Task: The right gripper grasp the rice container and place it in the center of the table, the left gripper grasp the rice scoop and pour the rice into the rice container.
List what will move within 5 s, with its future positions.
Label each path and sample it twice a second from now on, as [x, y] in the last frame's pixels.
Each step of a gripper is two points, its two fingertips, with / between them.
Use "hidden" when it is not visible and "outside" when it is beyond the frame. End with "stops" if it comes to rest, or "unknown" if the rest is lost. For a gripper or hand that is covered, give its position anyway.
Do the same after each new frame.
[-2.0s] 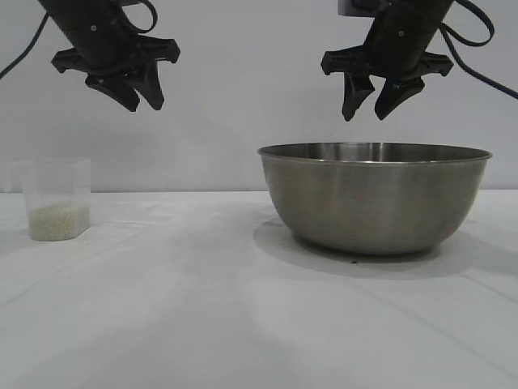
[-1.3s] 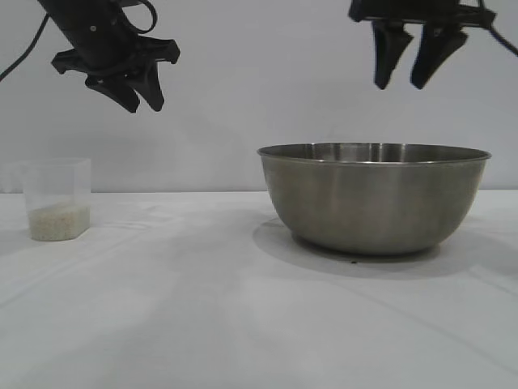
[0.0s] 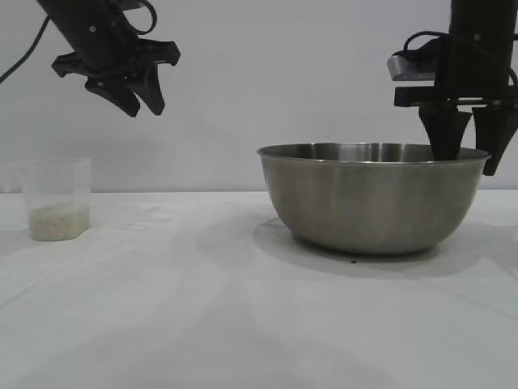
stainless steel bowl: [374, 197] [369, 197] [309, 197] [287, 198] stops
left gripper: [134, 116]/[159, 114] [134, 116]/[159, 114] [134, 117]/[159, 115] [134, 117]/[159, 115] [134, 117]/[159, 115] [134, 117]/[159, 115] [134, 118]/[159, 116] [134, 118]/[159, 116] [132, 117]/[157, 116] [123, 113]/[148, 113] [78, 105]/[105, 106]
right gripper: [448, 173]/[488, 174] [458, 177]/[472, 177] [398, 177]/[408, 177] [366, 182]/[393, 184] [363, 115]/[423, 117] [420, 70]/[485, 72] outside outside outside outside outside

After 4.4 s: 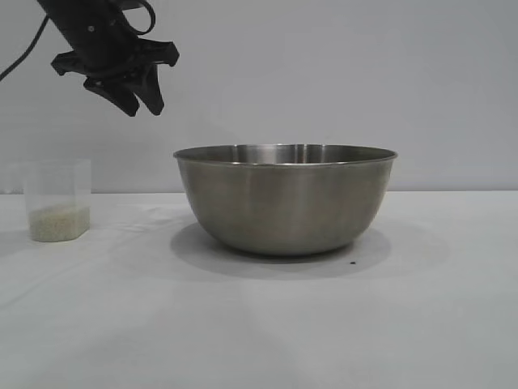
left gripper: [132, 115]/[157, 114] [87, 107]/[113, 108] [41, 99]/[70, 101] [6, 119]/[25, 120] outside outside [6, 211]/[0, 203] [19, 212]/[2, 198] [37, 209]/[9, 187] [45, 203]/[16, 178] [45, 203]/[16, 177]

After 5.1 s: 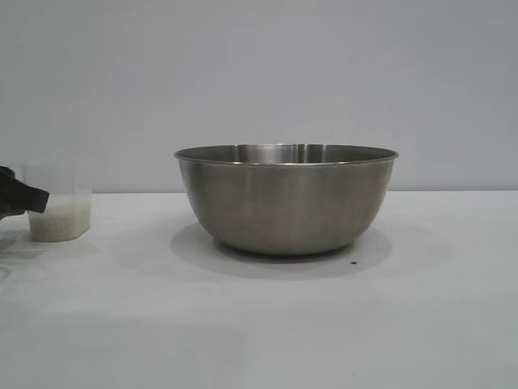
clear plastic measuring cup: [57, 199] [57, 199] [57, 199] [55, 187] [82, 127] [136, 69] [223, 88] [237, 112] [241, 111] [201, 70] [120, 117]
left gripper: [45, 203]/[15, 177] [46, 202]/[16, 178] [52, 199]/[24, 182] [60, 173]/[39, 161] [73, 122]/[77, 95] [127, 76]/[149, 27] [236, 53]/[258, 48] [274, 84]/[283, 76] [280, 83]/[289, 75] [227, 63]/[231, 56] [138, 94]/[136, 89]

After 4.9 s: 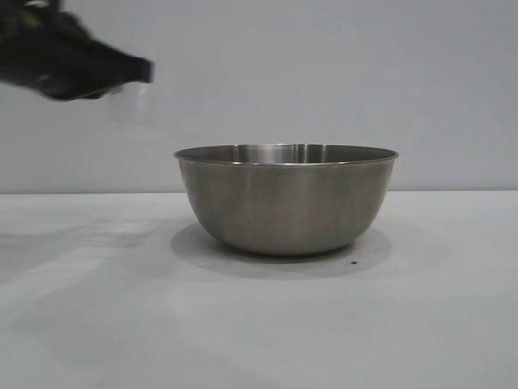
clear plastic measuring cup: [129, 99] [91, 175] [94, 203] stops
left gripper: [151, 73]/[149, 68] [99, 160]/[95, 155] [84, 195]/[80, 190] [38, 153]/[27, 165] outside outside outside outside outside outside outside

